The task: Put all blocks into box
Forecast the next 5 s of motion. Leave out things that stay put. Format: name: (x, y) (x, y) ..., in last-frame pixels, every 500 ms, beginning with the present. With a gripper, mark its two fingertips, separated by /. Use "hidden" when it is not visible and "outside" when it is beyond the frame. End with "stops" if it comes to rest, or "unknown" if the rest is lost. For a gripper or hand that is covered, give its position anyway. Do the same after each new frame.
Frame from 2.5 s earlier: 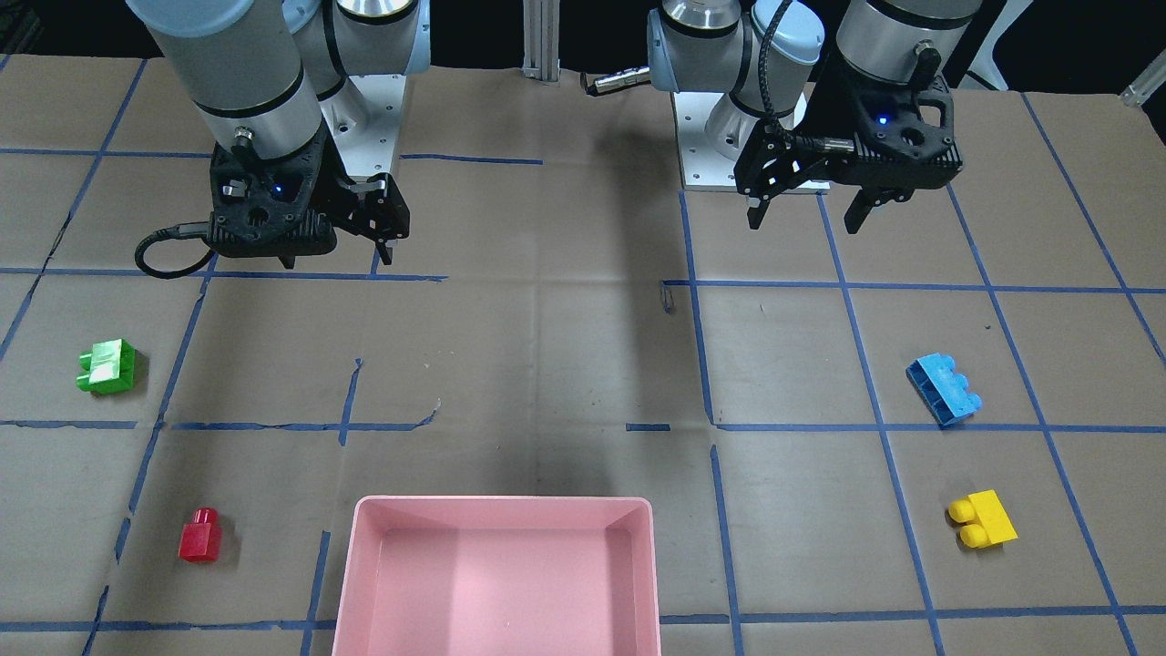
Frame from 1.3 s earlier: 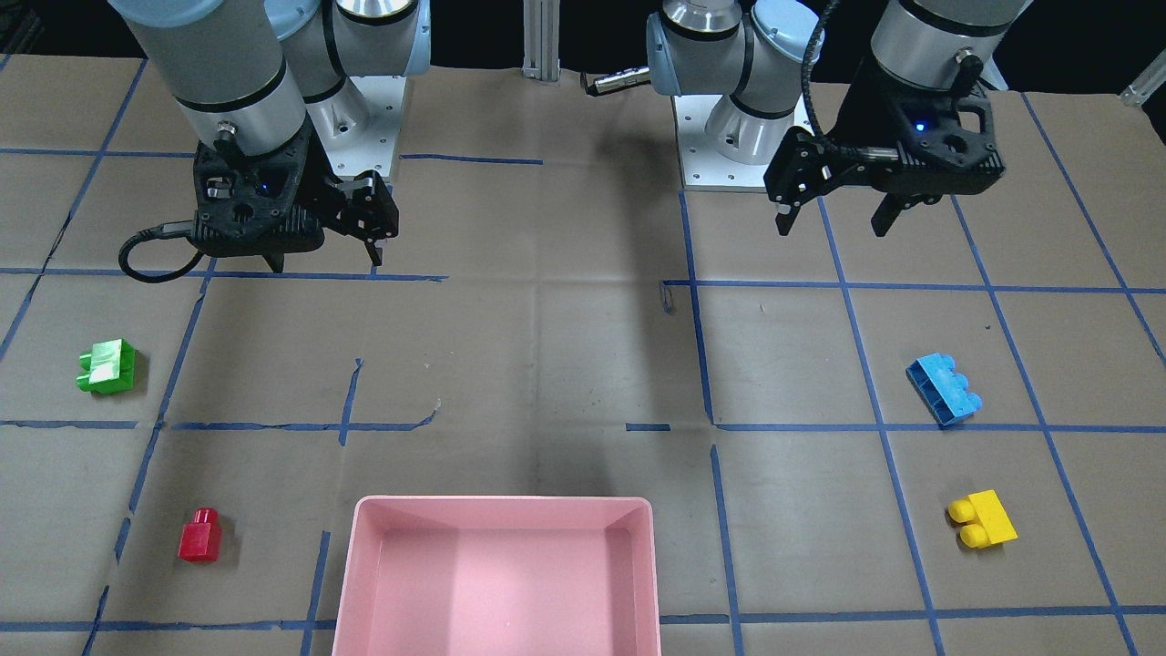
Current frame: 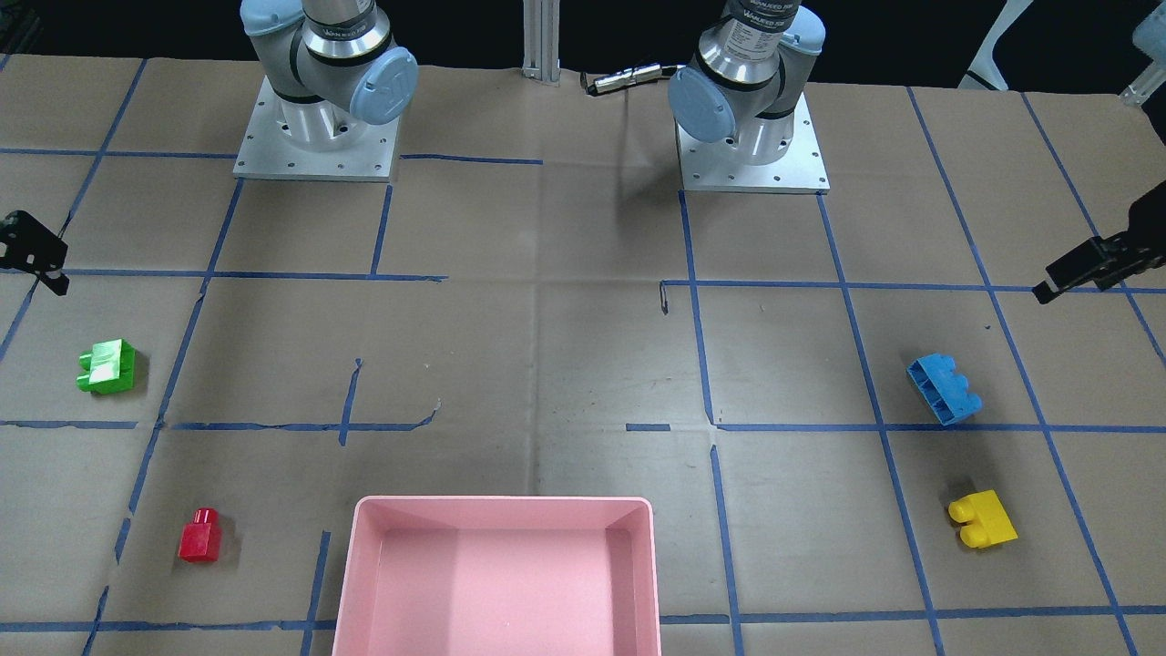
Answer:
green block: (108, 366) (108, 366) (108, 366) (101, 367) (81, 367) (62, 368) (181, 457) (300, 547) (419, 636) (496, 645) (505, 636)
blue block: (944, 388) (944, 388) (944, 388) (944, 388) (944, 388) (944, 388) (965, 383) (986, 378) (1008, 374) (1053, 384) (938, 430)
robot's left gripper: (1092, 287)/(1036, 299) (1020, 326)/(974, 342) (982, 363)/(936, 379) (971, 387)/(927, 403) (962, 388)/(917, 402) (956, 392)/(917, 404) (957, 396)/(923, 406) (962, 397)/(931, 406) (1023, 386)/(989, 396) (1068, 401)/(1026, 406) (996, 454)/(940, 445)
robot's right gripper: (64, 291)/outside (101, 327)/(19, 337) (117, 351)/(41, 365) (129, 362)/(57, 375) (129, 369)/(68, 380) (92, 371)/(41, 380) (15, 416)/outside (149, 541)/(73, 556) (443, 625)/(381, 633) (529, 638)/(465, 642) (510, 637)/(420, 643)

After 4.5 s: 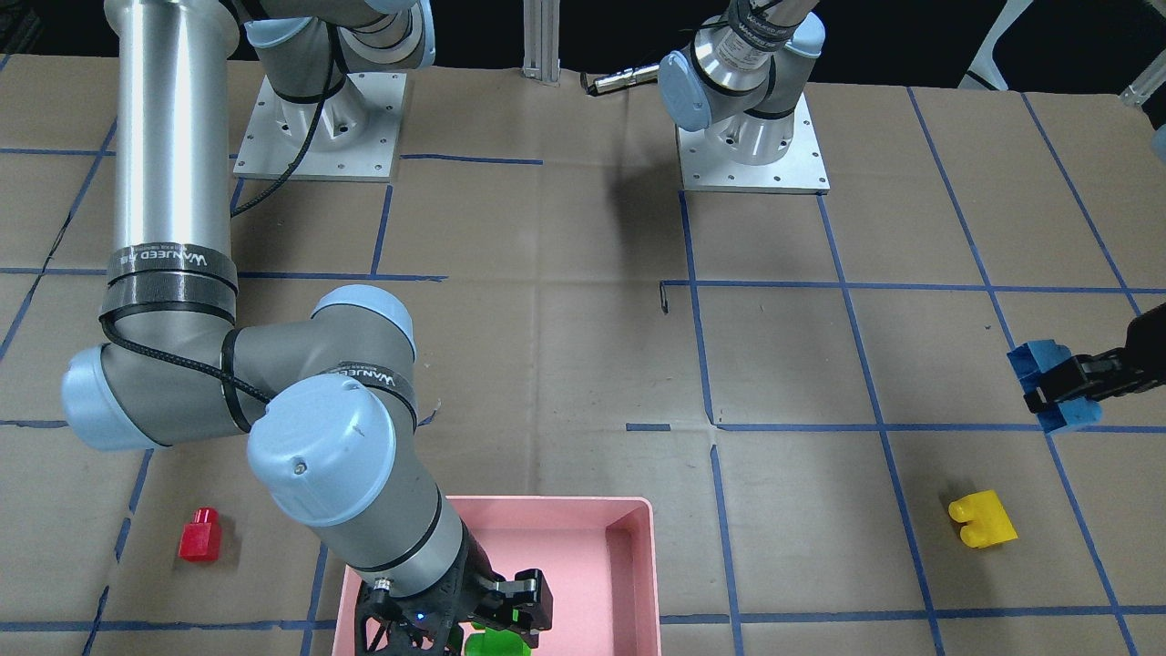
red block: (200, 536) hidden hidden hidden hidden (199, 537) (193, 540) (188, 543) (286, 559) (370, 568) (425, 561)
blue block: (1053, 384) (938, 430) (832, 478) (743, 527) (655, 577) (596, 608) (596, 601) stops
robot's left gripper: (1068, 401)/(1026, 406) (996, 454)/(940, 445) (815, 506)/(753, 486) (643, 583)/(585, 563) (598, 616)/(533, 598) (621, 608)/(530, 589) (834, 567)/(730, 557) (1088, 533)/(1000, 546) (1141, 511)/(1069, 523) (1080, 511)/(1020, 524) (1028, 519)/(974, 532)
robot's right gripper: (529, 638)/(465, 642) (510, 637)/(420, 643) (269, 620)/(167, 631) (236, 551)/(150, 558) (233, 525)/(155, 528) (233, 535)/(161, 538) (230, 540)/(181, 542) (211, 545)/(181, 548) (257, 549)/(224, 554) (441, 591)/(408, 596) (512, 612)/(479, 614)

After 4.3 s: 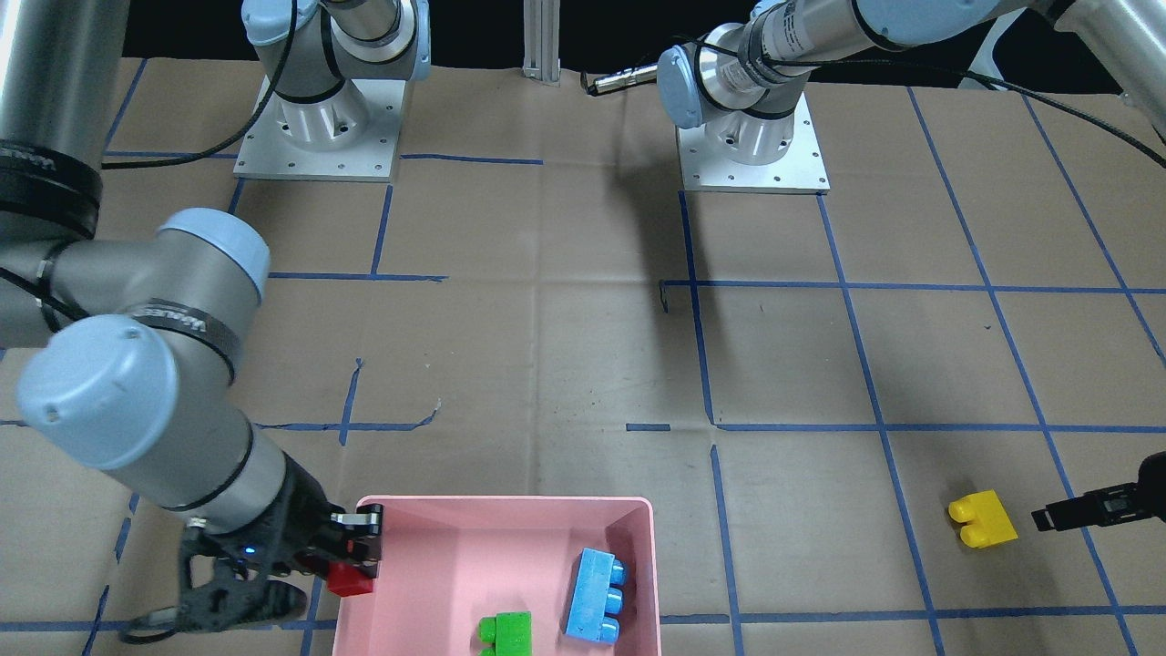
red block: (352, 570) (406, 564) (461, 557) (496, 550) stops
yellow block: (982, 519) (982, 519) (982, 519) (985, 520) (993, 523) (950, 524) (907, 525) (788, 560) (630, 613) (571, 632) (561, 633)
robot's left gripper: (1099, 509)/(1037, 521) (1044, 517)/(988, 530) (1005, 515)/(954, 527) (992, 514)/(951, 523) (1001, 517)/(966, 524) (1053, 511)/(1013, 517) (977, 517)/(926, 522) (722, 545)/(667, 560) (601, 593)/(548, 608) (613, 598)/(539, 619) (746, 538)/(654, 553)
robot's right gripper: (381, 572)/(348, 577) (504, 610)/(472, 613) (526, 609)/(464, 613) (531, 606)/(446, 611) (464, 546)/(372, 552) (357, 366)/(249, 367) (369, 248)/(275, 247) (366, 256)/(274, 255) stops

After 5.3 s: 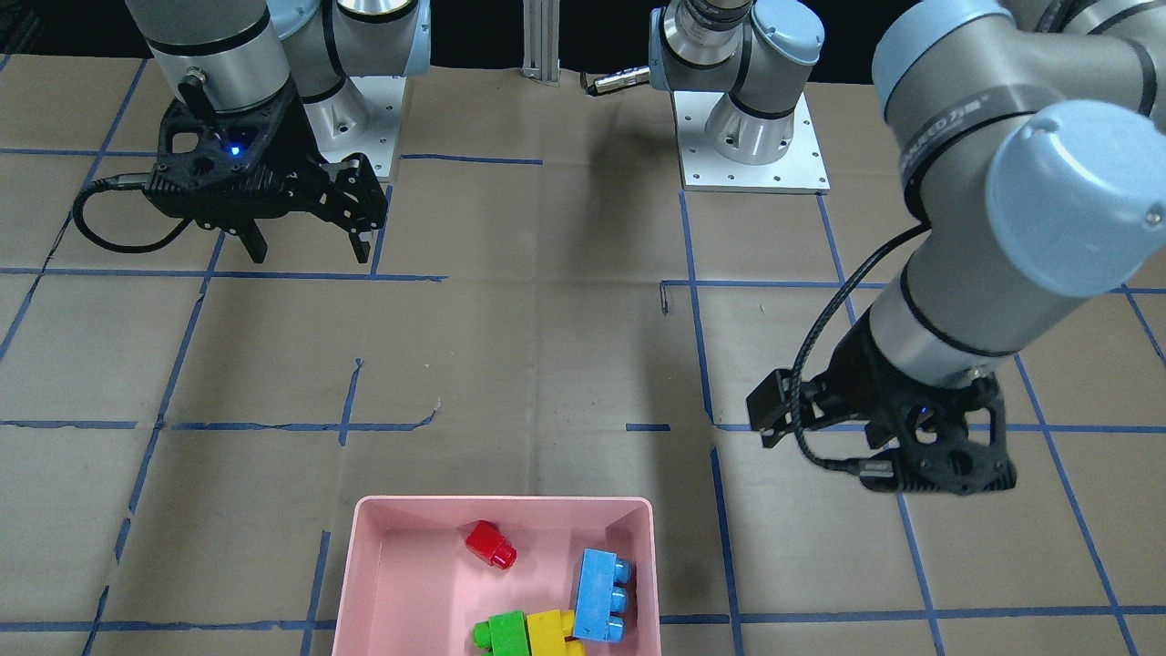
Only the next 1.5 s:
robot's left gripper: (856, 445)/(761, 445) (899, 294)/(808, 290) (858, 246)/(768, 244) (852, 242)/(762, 240)

